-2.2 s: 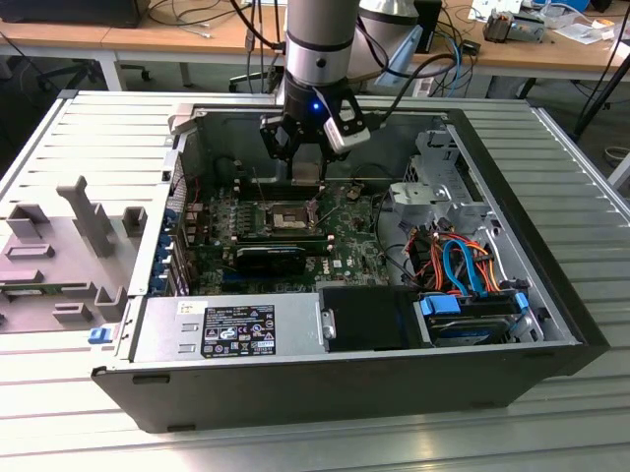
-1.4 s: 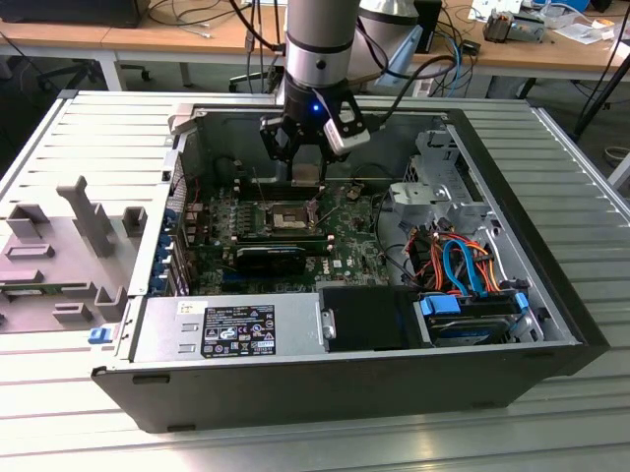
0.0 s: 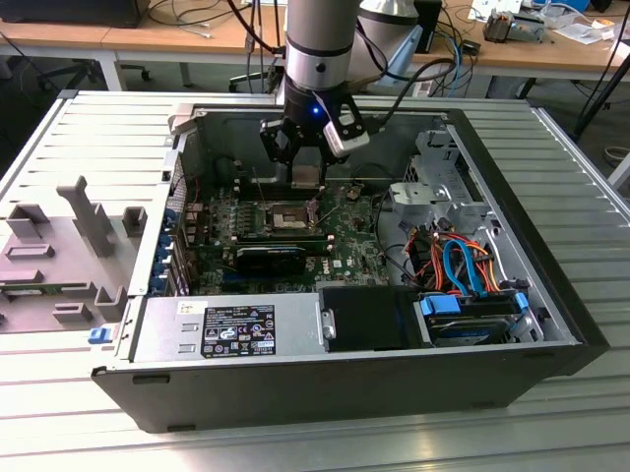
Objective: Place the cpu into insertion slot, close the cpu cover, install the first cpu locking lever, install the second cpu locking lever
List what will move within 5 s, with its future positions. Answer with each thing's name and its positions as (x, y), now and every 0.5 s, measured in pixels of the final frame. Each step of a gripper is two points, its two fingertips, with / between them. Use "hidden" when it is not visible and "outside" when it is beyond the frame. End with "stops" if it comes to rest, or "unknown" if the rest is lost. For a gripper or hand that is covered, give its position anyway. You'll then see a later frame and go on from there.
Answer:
silver CPU chip: (306, 177) (306, 178) (306, 178) (306, 179) (306, 180) (306, 180) (305, 181) (302, 182) (299, 184) (295, 185) (294, 187)
gripper: (319, 180)/(291, 180) (319, 181)/(291, 180) (319, 182)/(291, 181) (319, 182)/(291, 182) (319, 183)/(291, 182) (319, 183)/(291, 183) (318, 184)/(291, 183) (314, 185)/(287, 184) (312, 187)/(284, 187) stops

